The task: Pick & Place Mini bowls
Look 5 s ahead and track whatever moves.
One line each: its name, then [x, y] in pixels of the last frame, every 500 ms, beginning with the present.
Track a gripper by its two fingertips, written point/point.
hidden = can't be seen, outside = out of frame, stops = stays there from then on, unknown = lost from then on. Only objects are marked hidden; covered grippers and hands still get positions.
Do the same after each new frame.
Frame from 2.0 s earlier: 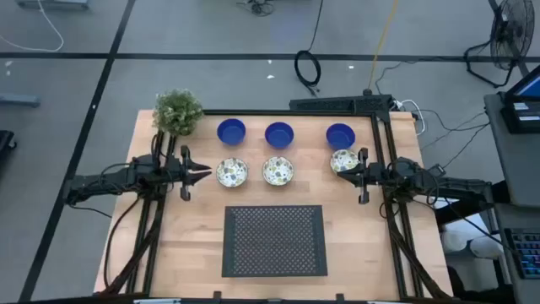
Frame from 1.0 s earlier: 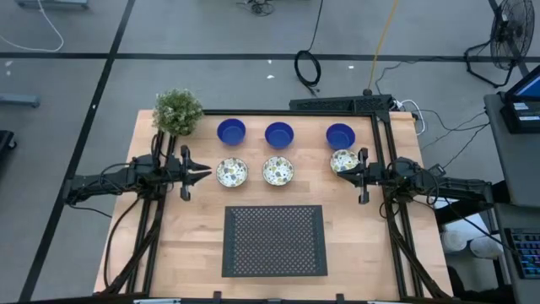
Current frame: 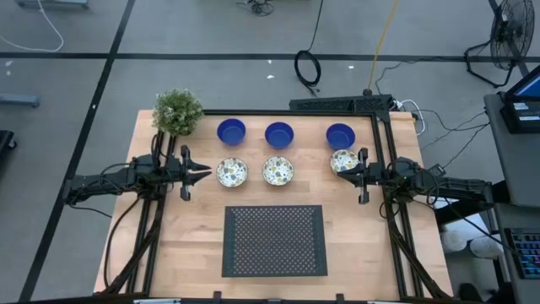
robot's right gripper: [336, 177]/[336, 177] [336, 177]/[336, 177] [336, 177]/[336, 177] [336, 177]/[336, 177] [336, 177]/[336, 177] [336, 177]/[336, 177] [336, 177]/[336, 177] [336, 177]/[336, 177] [336, 177]/[336, 177] [336, 175]/[336, 175] [340, 158]/[342, 152]

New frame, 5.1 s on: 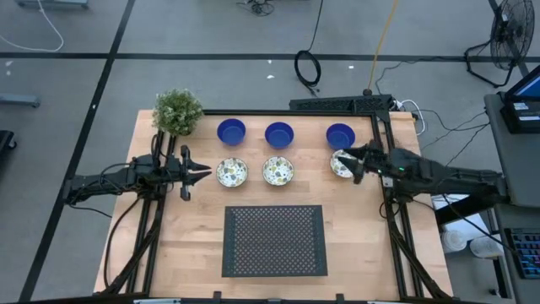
yellow bowl with floral interior: [344, 163] [344, 163] [344, 163] [345, 163] [347, 162] [347, 162] [345, 163] [343, 164] [336, 159] [324, 156] [328, 187]
robot's right gripper: [338, 157]/[344, 150] [358, 169]/[371, 166] [352, 167]/[364, 166] [351, 162]/[363, 160] [351, 161]/[362, 159] [353, 158]/[362, 157] [354, 161]/[360, 159] [354, 161]/[357, 161] [347, 155]/[347, 155] [330, 140]/[330, 140] [321, 176]/[321, 176]

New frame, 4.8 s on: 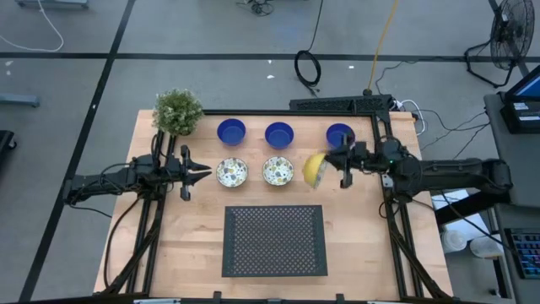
yellow bowl with floral interior: [315, 171] [348, 211] [342, 226] [304, 196] [299, 138] [309, 117] [308, 112] [295, 115] [281, 123] stops
robot's left gripper: [212, 169]/[212, 173] [209, 165]/[209, 169] [209, 165]/[209, 169] [208, 164]/[208, 168] [206, 162]/[206, 166] [206, 162]/[206, 167] [217, 146]/[219, 150] [239, 133]/[248, 144] [252, 130]/[261, 142] [258, 125]/[267, 138] [258, 111]/[270, 121]
robot's right gripper: [319, 155]/[319, 155] [336, 199]/[336, 199] [327, 218]/[327, 218] [299, 180]/[299, 180] [302, 125]/[303, 125] [328, 108]/[328, 108] [324, 105]/[324, 105] [301, 108]/[301, 108] [290, 114]/[290, 114] [287, 116]/[288, 116] [291, 114]/[291, 113]

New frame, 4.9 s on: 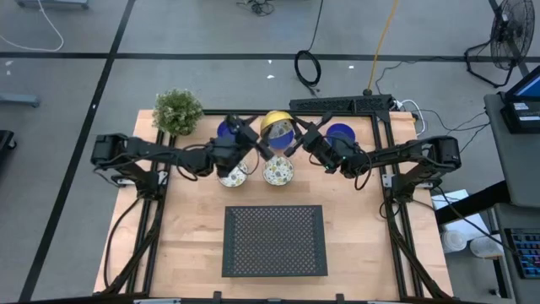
yellow bowl with floral interior: [278, 125] [278, 122] [273, 125] [267, 127] [250, 147] [230, 205] [232, 241] [238, 245] stops
robot's left gripper: [260, 112]/[272, 123] [259, 111]/[271, 122] [265, 117]/[266, 118] [261, 118]/[262, 120] [242, 125]/[243, 127] [237, 196]/[236, 197] [238, 230]/[238, 232] [239, 233]/[239, 234] [237, 233]/[237, 235] [237, 231]/[237, 235] [239, 224]/[240, 230]
robot's right gripper: [290, 114]/[290, 114] [290, 114]/[291, 113] [288, 116]/[288, 116] [281, 129]/[290, 119] [303, 131]/[314, 118] [320, 126]/[332, 114] [321, 134]/[331, 123] stops

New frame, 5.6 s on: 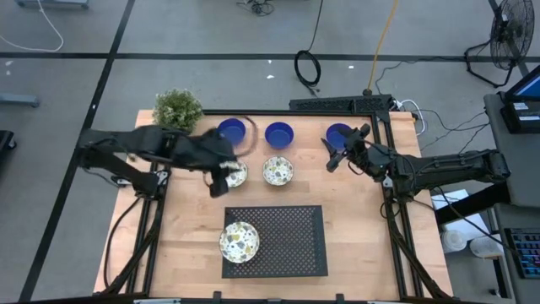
robot's left gripper: [240, 158]/[242, 167] [241, 142]/[243, 150] [240, 134]/[244, 141] [244, 135]/[247, 142] stops
robot's right gripper: [322, 138]/[333, 127] [296, 149]/[304, 138] [288, 163]/[296, 155] [288, 168]/[297, 160] [298, 164]/[308, 156] [295, 167]/[304, 160] [297, 169]/[303, 164] [295, 167]/[299, 164] [295, 167]/[298, 164] [295, 164]/[298, 161] [295, 162]/[300, 158]

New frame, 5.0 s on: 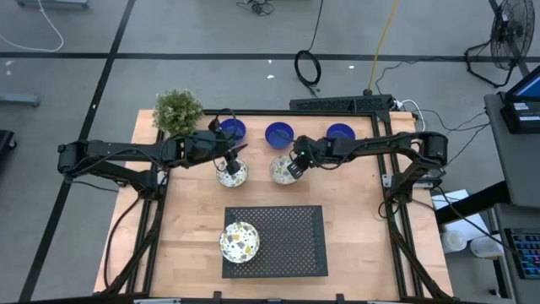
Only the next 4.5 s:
yellow bowl with floral interior: [285, 170] [284, 170] [284, 170] [286, 172] [287, 175] [284, 176] [279, 174] [277, 167] [271, 161] [269, 151]
robot's right gripper: [295, 162]/[300, 158] [294, 165]/[299, 160] [296, 166]/[301, 162] [297, 168]/[299, 165] [297, 166]/[297, 166] [294, 165]/[294, 165] [287, 161]/[287, 161] [285, 154]/[285, 154] [279, 149]/[279, 149] [279, 140]/[280, 140]

